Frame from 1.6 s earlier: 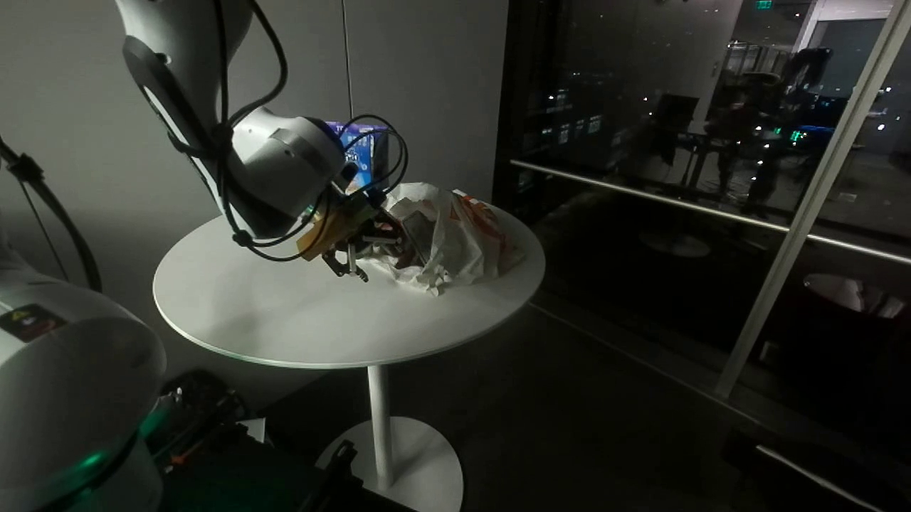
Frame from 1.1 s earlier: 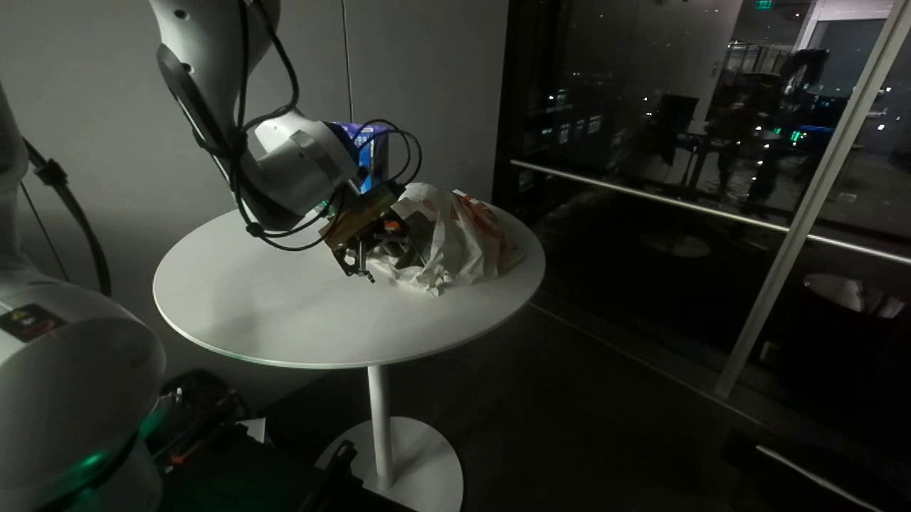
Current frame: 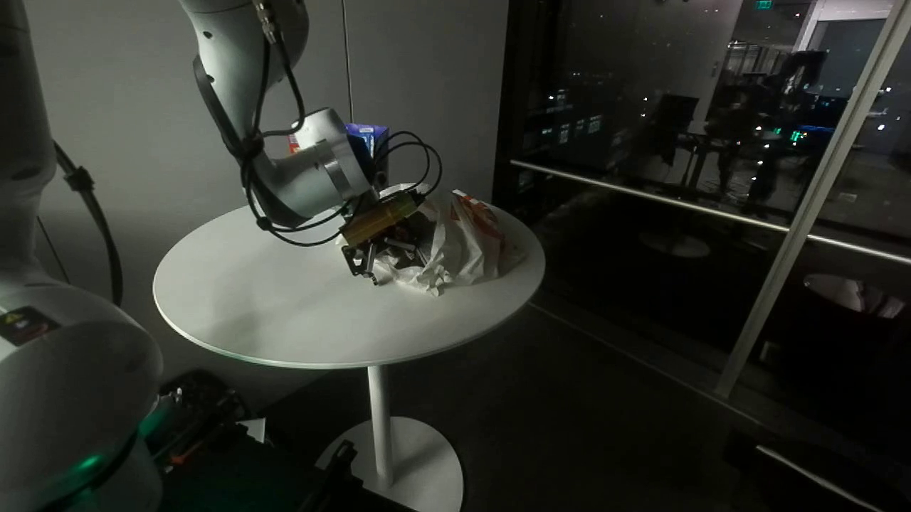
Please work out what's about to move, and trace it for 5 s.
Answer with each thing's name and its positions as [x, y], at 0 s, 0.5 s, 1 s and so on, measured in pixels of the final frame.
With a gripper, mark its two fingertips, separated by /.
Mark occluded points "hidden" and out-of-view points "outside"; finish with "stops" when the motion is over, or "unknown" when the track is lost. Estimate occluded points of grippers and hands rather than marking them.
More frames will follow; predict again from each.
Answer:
gripper: [411, 261]/[377, 282] [422, 263]/[388, 283] [426, 269]/[394, 290] [424, 272]/[401, 289] [418, 276]/[413, 280] [414, 272]/[411, 274] [401, 264]/[397, 268] [412, 261]/[391, 277] [438, 258]/[415, 283] [447, 266]/[429, 290] [459, 267]/[445, 290]

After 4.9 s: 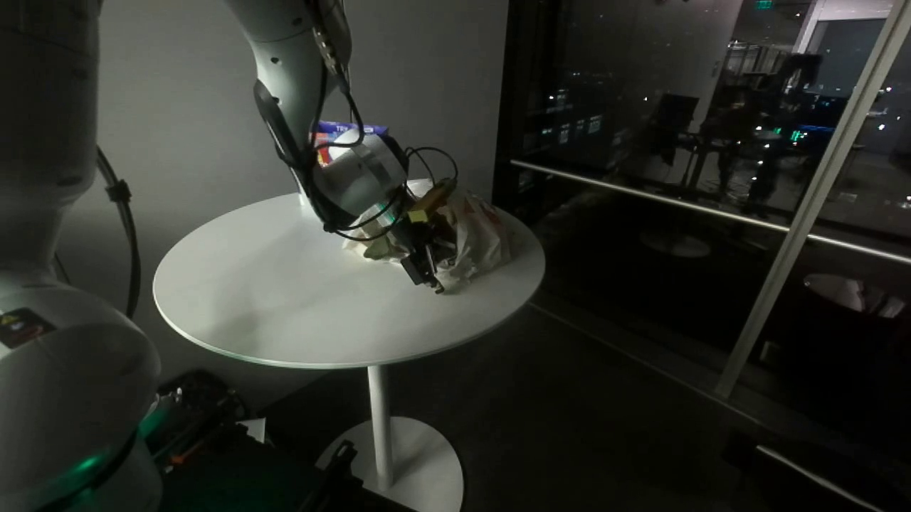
white and orange plastic bag: [438, 235] [438, 234] [437, 233] [436, 232] [432, 232] [427, 233] [424, 232] [418, 227] [407, 224] [390, 230] [372, 238]
gripper: [457, 266]/[442, 291] [462, 271]/[455, 285] [458, 276]/[457, 278] [446, 273]/[445, 275] [408, 271]/[406, 273] [379, 250]/[376, 252] [355, 209]/[353, 211] [350, 197]/[347, 199] [344, 172]/[342, 175] [321, 127]/[319, 130] [311, 200]/[308, 204]

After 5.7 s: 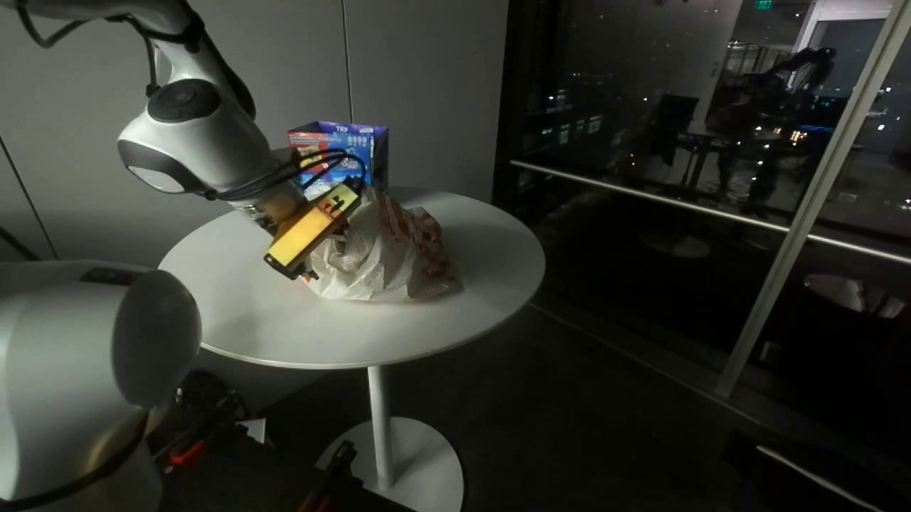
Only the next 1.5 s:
gripper: [343, 249]/[318, 274] [323, 227]/[292, 267] [292, 197]/[262, 240] [282, 199]/[251, 241]

